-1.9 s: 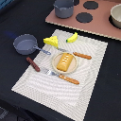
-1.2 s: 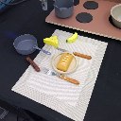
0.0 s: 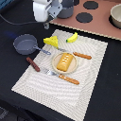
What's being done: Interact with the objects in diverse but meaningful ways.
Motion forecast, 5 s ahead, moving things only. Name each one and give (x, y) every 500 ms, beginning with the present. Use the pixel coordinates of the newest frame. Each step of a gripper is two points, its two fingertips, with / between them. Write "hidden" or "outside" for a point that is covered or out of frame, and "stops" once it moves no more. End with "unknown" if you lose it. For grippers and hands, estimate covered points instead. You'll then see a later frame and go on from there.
yellow cheese wedge: (52, 41) (52, 41) (52, 41) (52, 41) (52, 41) (52, 41) (52, 41) (52, 41) (52, 42) (52, 42) (54, 39)
gripper: (48, 25)/(55, 16) (48, 32)/(53, 23) (48, 33)/(52, 23) (47, 36)/(51, 26) (47, 39)/(50, 29) (47, 40)/(50, 31) (47, 42)/(51, 32) (48, 44)/(52, 34) (49, 43)/(52, 35) (50, 41)/(51, 37) (51, 39)/(52, 36)

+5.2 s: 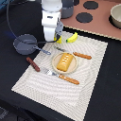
yellow cheese wedge: (55, 38) (60, 31) (63, 23) (63, 22) (60, 29) (53, 44) (47, 60) (41, 74) (42, 82) (42, 86) (42, 87)
gripper: (53, 37)/(54, 34) (57, 31)/(57, 28) (60, 21)/(60, 18) (59, 20)/(60, 17) (55, 28)/(56, 25) (49, 41)/(51, 36) (42, 56)/(44, 52) (34, 73)/(37, 68) (35, 81)/(39, 76) (36, 83)/(39, 78) (35, 80)/(45, 65)

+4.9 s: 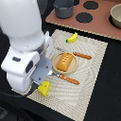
brown sausage: hidden hidden hidden (33, 64) (33, 64) (33, 64) (33, 64) (33, 64) (33, 64) (32, 64) (22, 71)
gripper: (34, 83)/(44, 68) (36, 77)/(45, 62) (29, 73)/(42, 60) (26, 65)/(42, 55) (23, 64)/(38, 54) (23, 64)/(38, 55) (23, 65)/(37, 56) (23, 65)/(37, 57) (27, 64)/(34, 60) (30, 62)/(32, 61) (20, 68)/(23, 66)

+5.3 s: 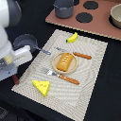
brown sausage: (14, 75) (5, 78) (4, 71) (10, 63) (24, 53) (37, 53) (48, 63) (54, 72) (54, 79) (56, 84) (58, 86)
gripper: (9, 73)/(12, 72) (2, 75)/(5, 74) (0, 69)/(4, 67) (6, 60)/(9, 59) (19, 49)/(23, 47) (33, 48)/(36, 46) (41, 60)/(45, 57) (48, 68)/(51, 66) (48, 75)/(51, 73) (51, 81)/(54, 78) (53, 84)/(57, 81)

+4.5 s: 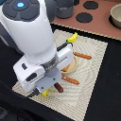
brown sausage: (56, 84) (58, 86) (60, 88) stops
gripper: (51, 81)/(54, 78) (53, 84)/(57, 81) (53, 87)/(69, 77) (61, 67)/(79, 55) (75, 51)/(88, 37) (84, 44)/(89, 30) (87, 41)/(84, 27) (86, 34)/(81, 21) (82, 31)/(76, 20) (79, 32)/(71, 23) (80, 34)/(71, 26)

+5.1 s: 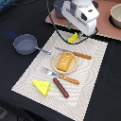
yellow toy banana: (73, 38) (73, 38) (71, 37) (71, 36) (72, 34) (70, 34) (65, 41) (55, 51) (41, 63) (28, 72) (22, 76)
gripper: (80, 35)/(71, 27) (80, 38)/(70, 30) (77, 36)/(72, 33) (76, 35)/(74, 33) (78, 31)/(76, 30) (78, 29)/(75, 28) (74, 36)/(70, 35) (63, 47)/(60, 46) (48, 60)/(45, 58) (36, 70)/(33, 68) (30, 73)/(27, 71)

